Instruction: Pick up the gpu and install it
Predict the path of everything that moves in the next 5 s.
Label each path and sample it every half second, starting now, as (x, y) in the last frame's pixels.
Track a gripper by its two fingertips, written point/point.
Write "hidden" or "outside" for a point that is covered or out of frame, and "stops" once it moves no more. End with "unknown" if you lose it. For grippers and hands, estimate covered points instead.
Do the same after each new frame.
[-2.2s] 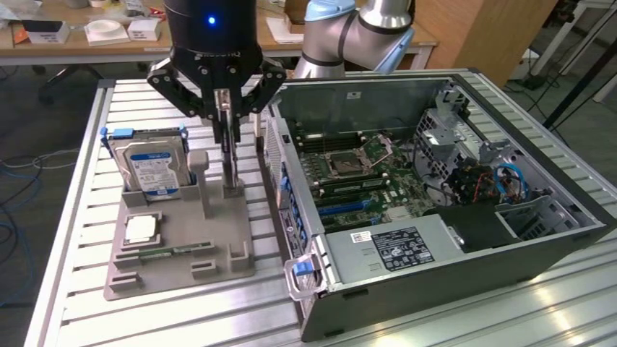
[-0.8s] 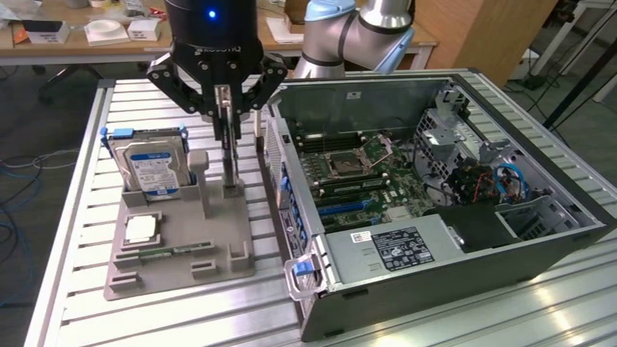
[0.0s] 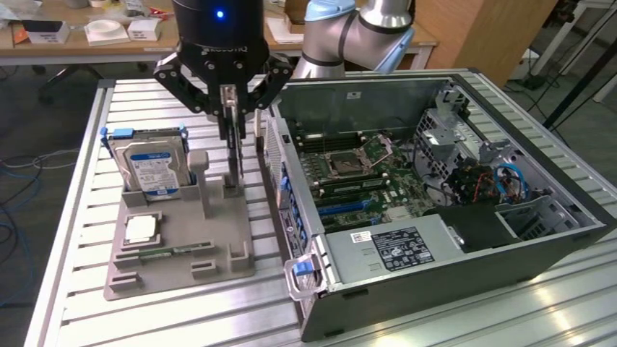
graphics card: (232, 136) (238, 135) (243, 135) (249, 134) (256, 133) (263, 133) (270, 132) (277, 131) (282, 131) (290, 130) (297, 129)
gripper: (240, 136)/(226, 137) (244, 135)/(231, 136) (249, 135)/(236, 136) (255, 134)/(241, 135) (260, 134)/(247, 135) (266, 133)/(253, 134) (274, 132)/(260, 133) (280, 132)/(267, 133) (285, 131)/(272, 132) (291, 131)/(279, 131) (298, 130)/(286, 131)

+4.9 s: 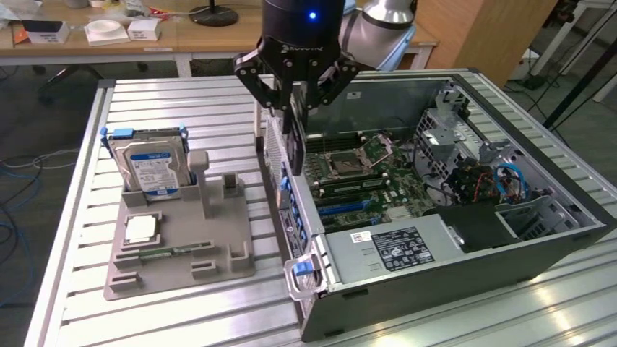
graphics card: (296, 129) (303, 129) (311, 128) (318, 127) (324, 126) (330, 126) (336, 125) (342, 125) (348, 124) (354, 123) (360, 123)
gripper: (297, 130)/(284, 131) (304, 130)/(291, 130) (311, 129)/(298, 130) (318, 128)/(305, 129) (324, 128)/(312, 128) (330, 127)/(318, 128) (336, 126)/(324, 127) (342, 126)/(330, 126) (348, 125)/(336, 126) (354, 125)/(342, 125) (360, 124)/(349, 125)

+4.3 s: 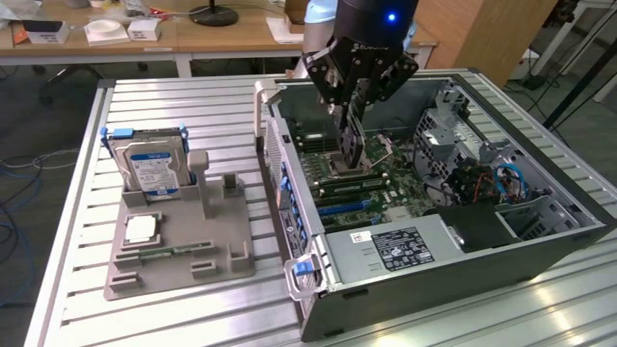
graphics card: (352, 123) (358, 123) (363, 123) (368, 122) (373, 121) (377, 120) (380, 120) (382, 120) stops
gripper: (352, 125)/(340, 126) (358, 124)/(346, 125) (363, 124)/(352, 124) (369, 123)/(358, 124) (374, 123)/(363, 123) (378, 122)/(367, 123) (380, 122)/(369, 123) (382, 122)/(371, 123) stops

